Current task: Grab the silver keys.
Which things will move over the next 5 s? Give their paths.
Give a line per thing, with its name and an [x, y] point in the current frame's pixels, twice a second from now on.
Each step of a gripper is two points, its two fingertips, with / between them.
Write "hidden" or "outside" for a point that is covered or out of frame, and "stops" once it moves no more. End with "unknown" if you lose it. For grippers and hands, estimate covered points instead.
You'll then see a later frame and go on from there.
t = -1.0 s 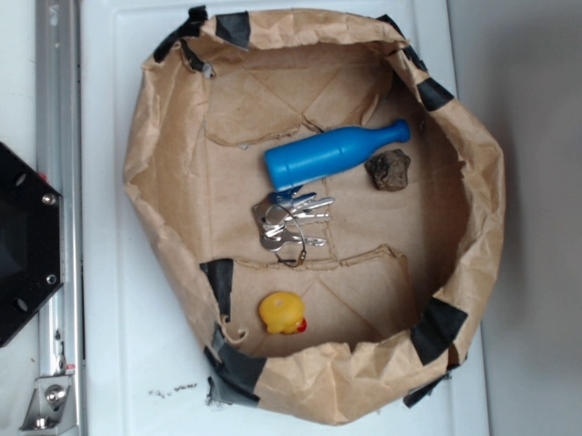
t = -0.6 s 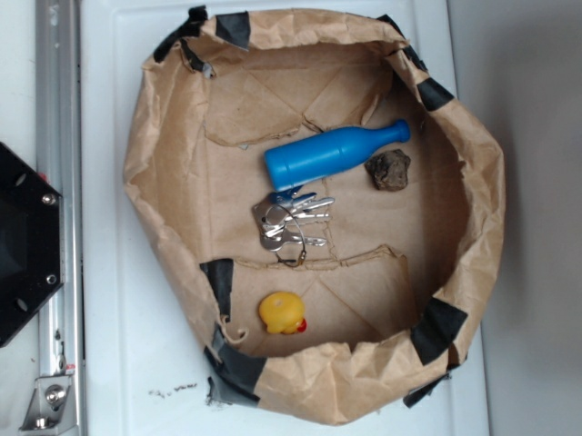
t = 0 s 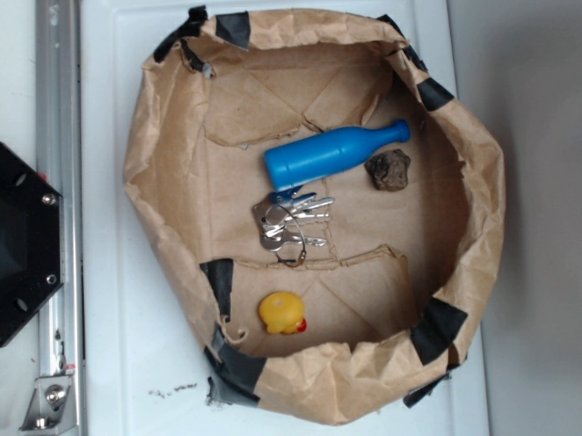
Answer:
black robot gripper: outside outside [150, 123]/[141, 282] [284, 132]/[286, 243] [316, 139]/[341, 227] [303, 145]/[331, 226] [301, 145]/[328, 223] [299, 140]/[325, 216] [280, 124]/[302, 197] [251, 133]/[268, 205] [256, 163]/[268, 230]

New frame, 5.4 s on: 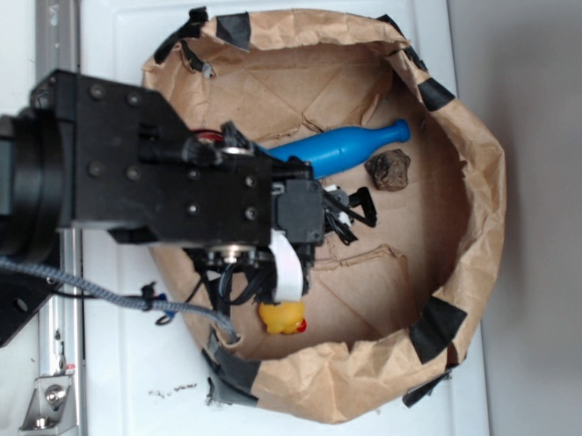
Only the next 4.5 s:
black robot gripper: [259, 186]/[268, 250] [263, 183]/[272, 247] [273, 182]/[280, 245] [287, 185]/[287, 250] [293, 201]/[291, 238] [299, 212]/[297, 228] [329, 206]/[330, 221] [366, 197]/[369, 212] [360, 151]/[367, 165] [284, 150]/[292, 165]

